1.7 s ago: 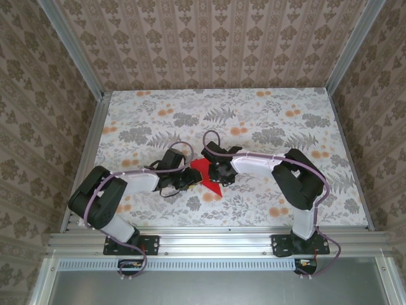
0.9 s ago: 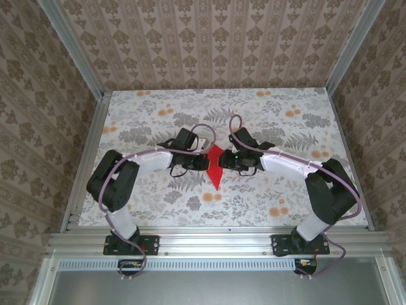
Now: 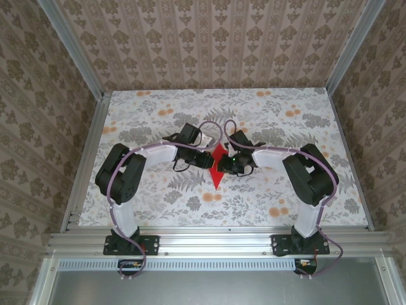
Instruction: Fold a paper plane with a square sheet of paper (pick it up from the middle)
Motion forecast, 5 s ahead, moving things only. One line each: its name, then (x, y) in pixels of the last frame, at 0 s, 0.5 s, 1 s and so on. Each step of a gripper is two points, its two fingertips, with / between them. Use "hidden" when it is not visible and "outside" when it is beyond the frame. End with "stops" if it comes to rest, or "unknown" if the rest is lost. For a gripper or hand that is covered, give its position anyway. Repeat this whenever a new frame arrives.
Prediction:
red folded paper: (218, 164) (219, 163) (220, 162) (222, 161) (223, 163) (224, 163) (225, 164) (226, 164) stops
robot's left gripper: (210, 164)/(212, 164) (210, 170)/(213, 169) (211, 172)/(214, 171) (212, 172)/(213, 172) (211, 174)/(211, 174) (212, 174)/(212, 174) (213, 174)/(213, 174) (212, 173)/(212, 174) (208, 168)/(213, 173) (209, 171)/(214, 174) (210, 174)/(212, 175)
robot's right gripper: (219, 170)/(221, 171) (219, 170)/(221, 171) (221, 169)/(223, 170) (221, 167)/(224, 170) (222, 160)/(228, 166) (222, 156)/(229, 166) (220, 158)/(225, 168) (223, 163)/(226, 166) (226, 162)/(226, 162) stops

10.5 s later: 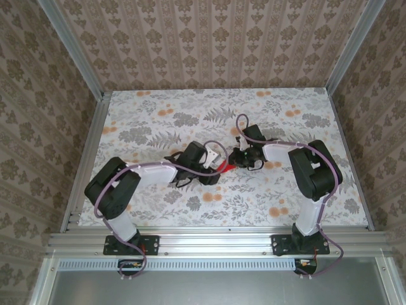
robot's left gripper: (210, 172)/(217, 177) (213, 162)/(219, 164) (215, 166)/(219, 167) (217, 167)/(221, 168) (218, 167)/(220, 168) (218, 168)/(221, 169) (218, 168)/(221, 169) stops

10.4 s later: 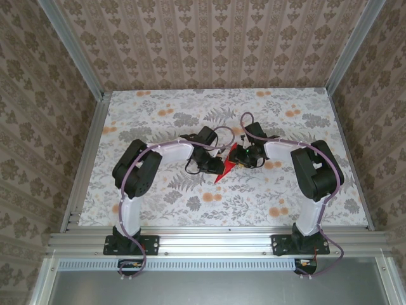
robot's left gripper: (219, 173)/(222, 174) (219, 174)/(221, 174) (219, 173)/(221, 174) (219, 174)/(221, 174) (219, 174)/(221, 174) (218, 173)/(222, 174) (219, 163)/(222, 163) (224, 169)/(226, 169) (223, 171)/(225, 171) stops

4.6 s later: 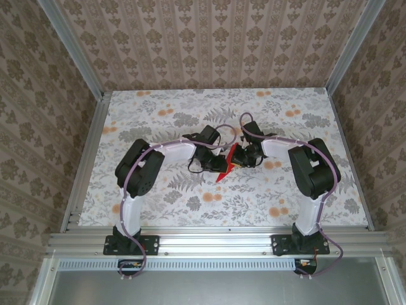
robot's left gripper: (223, 172)/(225, 173) (220, 176)/(222, 176) (216, 175)/(220, 176) (220, 174)/(223, 174) (219, 174)/(221, 174) (218, 169)/(221, 169) (221, 170)/(223, 170) (218, 173)/(221, 173) (215, 178)/(218, 177) (212, 182)/(215, 183) (221, 166)/(223, 166)

